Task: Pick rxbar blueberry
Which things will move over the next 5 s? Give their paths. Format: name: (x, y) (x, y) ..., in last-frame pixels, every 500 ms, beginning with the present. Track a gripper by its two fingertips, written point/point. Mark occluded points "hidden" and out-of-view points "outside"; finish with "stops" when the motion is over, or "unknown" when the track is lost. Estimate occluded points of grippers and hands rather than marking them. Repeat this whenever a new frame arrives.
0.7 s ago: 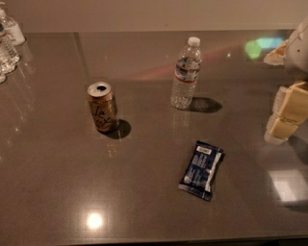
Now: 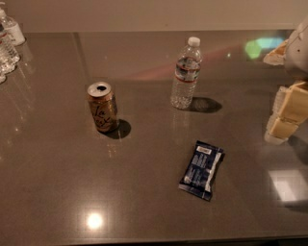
robot gripper: (265, 61)/(270, 142) (246, 67)/(264, 150) (227, 74)/(257, 159) (207, 83)/(250, 170) (188, 100)/(243, 181) (178, 116)/(241, 186) (173, 129)/(242, 189) (170, 139)/(244, 191) (177, 150)/(235, 187) (186, 160)/(223, 182) (190, 160)/(220, 178)

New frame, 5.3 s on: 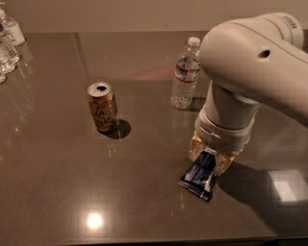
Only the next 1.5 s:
dark blue RXBAR snack bar: (203, 170) (205, 162) (202, 145) (195, 120)
robot gripper: (192, 160)/(217, 175) (194, 150)/(219, 168) (191, 132)/(217, 152) (184, 106)/(211, 127)

